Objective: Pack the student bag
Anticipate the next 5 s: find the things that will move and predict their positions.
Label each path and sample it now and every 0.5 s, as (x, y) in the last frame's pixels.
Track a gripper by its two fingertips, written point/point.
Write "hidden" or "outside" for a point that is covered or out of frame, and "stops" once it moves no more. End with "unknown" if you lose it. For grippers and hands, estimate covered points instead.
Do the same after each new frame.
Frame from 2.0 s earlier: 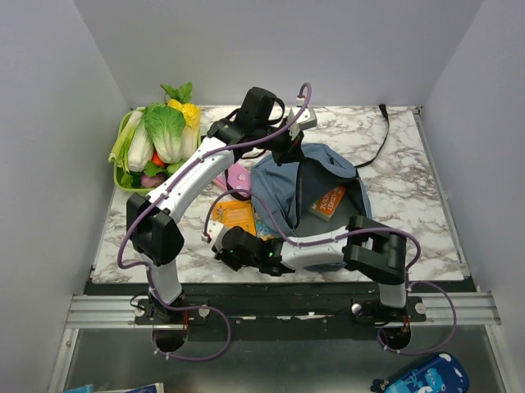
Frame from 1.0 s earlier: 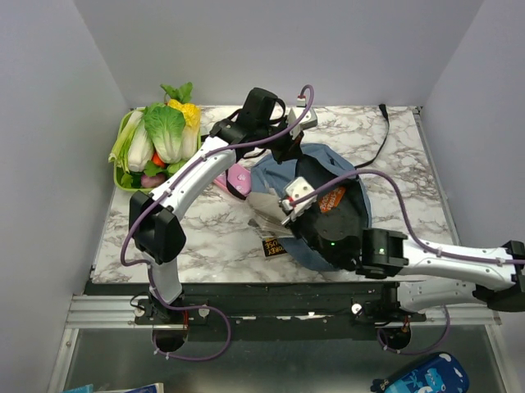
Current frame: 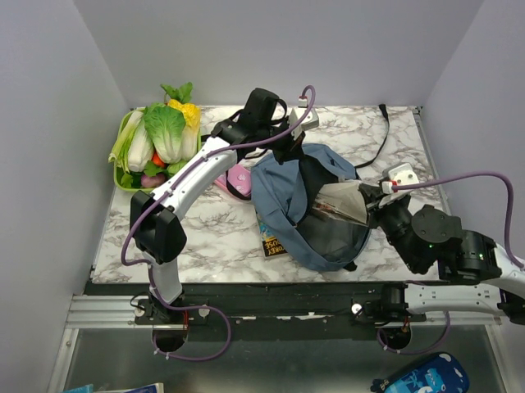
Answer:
yellow-orange paperback book: (341, 203) (330, 237) (327, 242) (327, 240) (328, 239) (331, 232) (342, 215) (326, 211) (322, 210) (327, 214) (334, 218)
dark orange Treehouse book: (327, 201) (327, 201) (327, 201) (327, 201) (327, 201) (327, 201) (327, 201) hidden hidden hidden (319, 210)
robot's left gripper: (303, 155)/(303, 155) (313, 156)/(313, 156) (316, 161)/(316, 161) (316, 163)/(316, 163) (316, 163)/(316, 163) (315, 162)/(315, 162) (316, 162)/(316, 162) (319, 165)/(319, 165) (312, 171)/(312, 171) (316, 172)/(316, 172) (323, 170)/(323, 170)
robot's right gripper: (359, 184)/(359, 184) (350, 195)/(351, 194) (316, 253)/(344, 240) (305, 267)/(326, 244) (308, 268)/(321, 247) (314, 238)/(317, 235) (335, 218)/(337, 216) (310, 219)/(312, 218) (317, 213)/(320, 213) (338, 218)/(341, 219) (345, 216)/(348, 218)

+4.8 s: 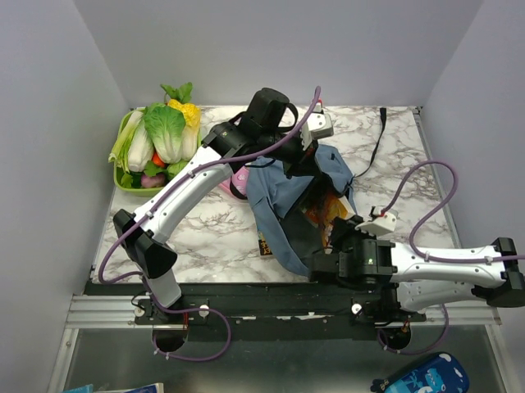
yellow-orange paperback book: (330, 216) (338, 219) (319, 217) (315, 215) (321, 218) stops
robot's left gripper: (322, 173)/(322, 173) (327, 172)/(327, 172) (329, 167)/(329, 167) (322, 172)/(322, 172) (321, 179)/(321, 179) (322, 179)/(322, 179) (323, 178)/(323, 178) (321, 183)/(321, 183) (312, 193)/(312, 193) (307, 199)/(307, 199) (309, 196)/(309, 196)
robot's right gripper: (340, 217)/(343, 219) (348, 219)/(350, 221) (320, 215)/(321, 217) (331, 211)/(332, 213) (330, 220)/(348, 236) (321, 236)/(321, 236) (298, 242)/(298, 242) (325, 212)/(336, 222) (359, 199)/(375, 220) (345, 165)/(363, 183) (327, 173)/(340, 183)

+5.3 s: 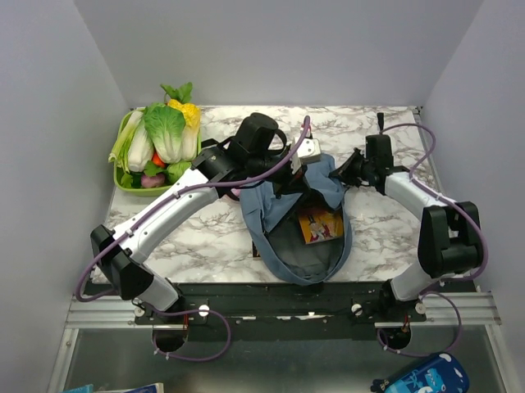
blue backpack: (298, 217) (349, 193) (345, 196) (345, 196) stops
yellow-orange paperback book: (319, 221) (363, 203) (362, 204) (362, 204) (358, 205) stops
black and blue Treehouse book: (272, 228) (272, 228) (272, 228) (272, 228) (272, 228) (272, 228) (272, 228) (275, 229) (277, 229) (279, 223) (311, 225)
robot's left gripper: (311, 190)/(311, 190) (337, 170)/(337, 170) (335, 177)/(335, 177) (331, 165)/(331, 165) (327, 159)/(327, 159) (330, 161)/(330, 161) (331, 164)/(331, 164) (329, 166)/(329, 166) (330, 165)/(330, 165) stops
robot's right gripper: (333, 175)/(333, 175) (385, 149)/(385, 149) (379, 136)/(397, 153) (322, 183)/(347, 178) (264, 249)/(287, 230) (252, 265)/(270, 243) (251, 257)/(271, 240) (263, 250)/(264, 250) (271, 239)/(271, 239) (297, 229)/(297, 229) (326, 234)/(326, 234)

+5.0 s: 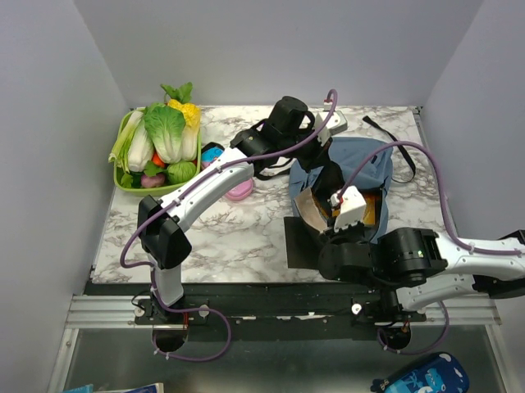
blue backpack: (340, 196) (333, 198) (326, 201) (320, 201) (320, 201) (320, 202) stops
yellow-orange paperback book: (354, 205) (350, 208) (345, 210) (341, 211) (341, 211) hidden hidden hidden hidden hidden hidden
black and blue Treehouse book: (311, 225) (323, 223) (336, 221) (338, 214) (338, 217) (338, 218) (335, 219) stops
robot's left gripper: (329, 161)/(329, 161) (314, 165)/(314, 165) (324, 169)/(324, 169) (324, 176)/(324, 176) (324, 176)/(324, 176) (325, 175)/(325, 175) (326, 173)/(326, 173) (328, 170)/(328, 170) (328, 174)/(328, 174) (330, 152)/(330, 152) (319, 157)/(325, 168)
robot's right gripper: (326, 234)/(326, 234) (347, 226)/(347, 226) (326, 232)/(326, 232) (328, 217)/(328, 217) (314, 223)/(319, 223) (311, 214)/(335, 218) (294, 232)/(322, 224) (324, 252)/(334, 255) (296, 244)/(318, 242) (257, 241)/(282, 227) (295, 219)/(318, 216)

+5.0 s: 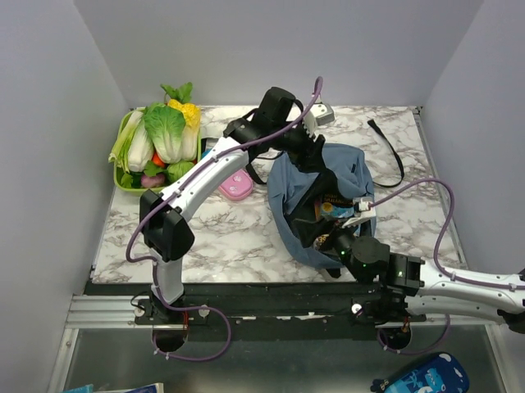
pink pencil case: (227, 174) (227, 174) (227, 174) (227, 174) (227, 175) (225, 178) (221, 201) (222, 228) (223, 234) stops
robot's left gripper: (319, 157)/(325, 168) (238, 147)/(258, 159) (221, 157)/(245, 160) (215, 135)/(239, 139) (208, 142)/(231, 143) (203, 153)/(226, 156) (206, 173)/(228, 182) (220, 204)/(239, 218) (195, 176)/(216, 192) (182, 213)/(197, 231) (186, 216)/(199, 235)
robot's right gripper: (296, 219)/(319, 216) (310, 213)/(331, 216) (311, 213)/(332, 216) (311, 215)/(333, 218) (318, 215)/(338, 218) (319, 215)/(339, 218) (318, 215)/(339, 217) (311, 214)/(334, 214) (266, 207)/(291, 200) (224, 248)/(247, 237) (223, 242)/(243, 236)

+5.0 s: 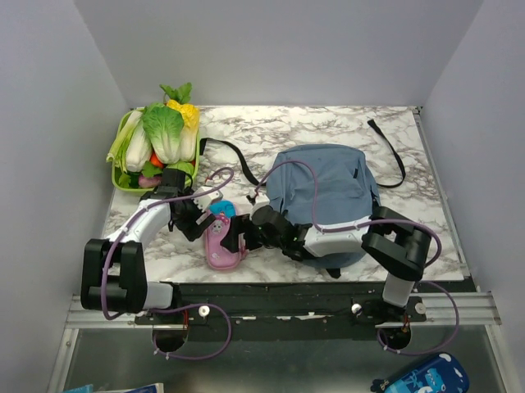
pink pencil case: (223, 234) (226, 235) (231, 236) (228, 234) (226, 233) (232, 233) (241, 236) (283, 224) (374, 211) (391, 215) (395, 216)
robot's left gripper: (185, 216)/(199, 235) (194, 216)/(207, 234) (200, 217)/(212, 235) (200, 216)/(214, 234) (198, 216)/(212, 233) (204, 224)/(218, 239) (213, 209)/(228, 224) (232, 182)/(244, 203) (300, 226)/(299, 254) (326, 222)/(327, 251) (340, 222)/(342, 252)
robot's right gripper: (223, 242)/(243, 236) (221, 236)/(239, 235) (228, 234)/(242, 235) (229, 237)/(242, 236) (225, 235)/(238, 233) (224, 227)/(236, 225) (234, 230)/(239, 230) (287, 209)/(291, 208) (376, 205)/(381, 206) (394, 208)/(399, 209) (397, 208)/(402, 210)

